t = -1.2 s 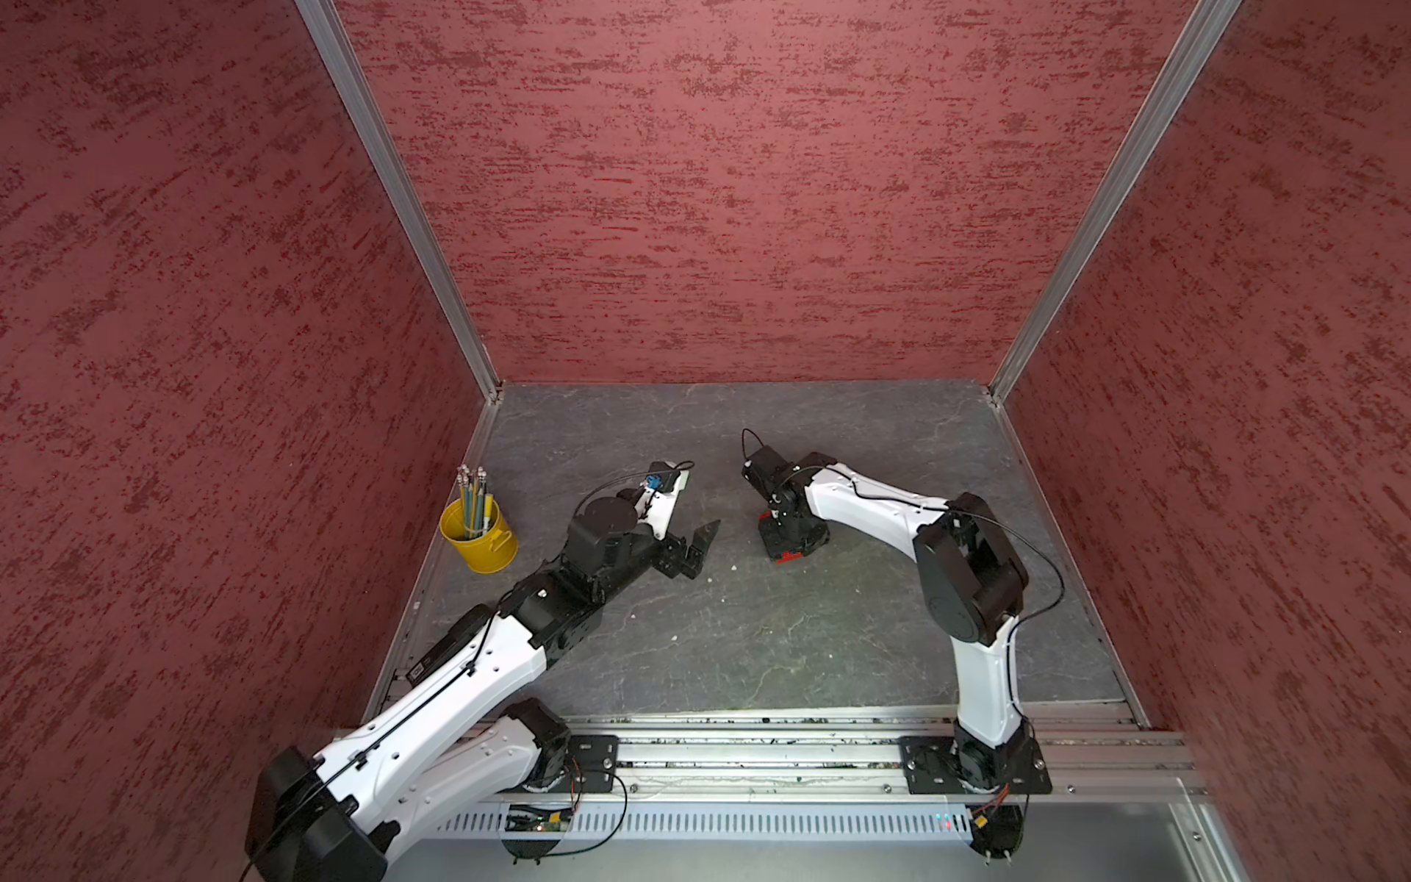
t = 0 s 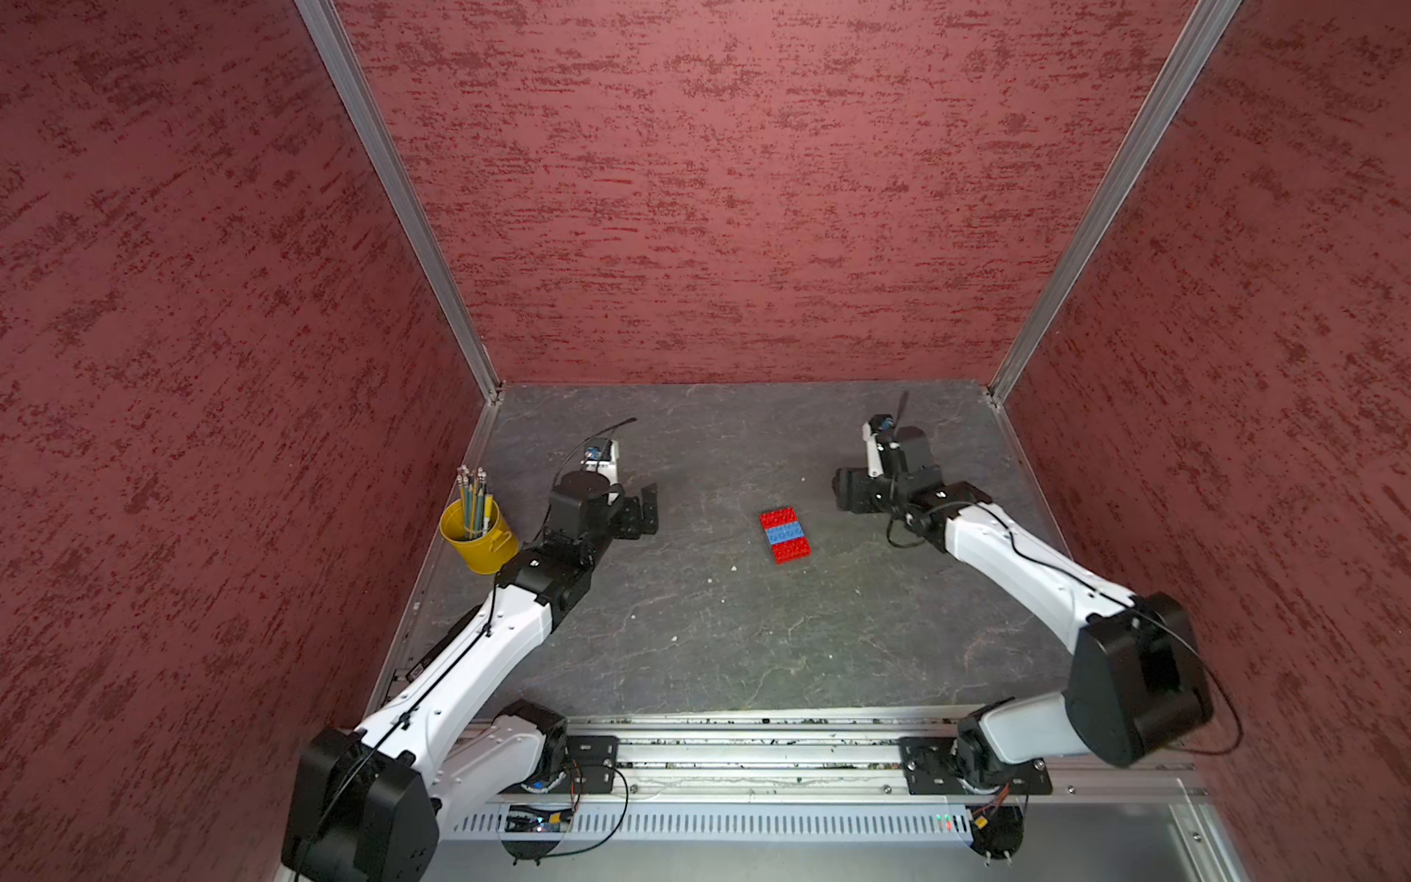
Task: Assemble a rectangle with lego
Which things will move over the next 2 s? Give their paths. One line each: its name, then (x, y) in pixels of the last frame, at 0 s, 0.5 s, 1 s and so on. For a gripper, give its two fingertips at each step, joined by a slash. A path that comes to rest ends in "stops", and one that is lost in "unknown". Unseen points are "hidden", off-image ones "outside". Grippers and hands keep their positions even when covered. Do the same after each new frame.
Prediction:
robot's left gripper: (598, 485)/(654, 488) (545, 509)/(599, 498) (555, 494)/(606, 491) stops
robot's right gripper: (833, 484)/(877, 482) (893, 485)/(939, 488) (910, 488)/(956, 491) (920, 492)/(965, 495) (916, 488)/(969, 491)

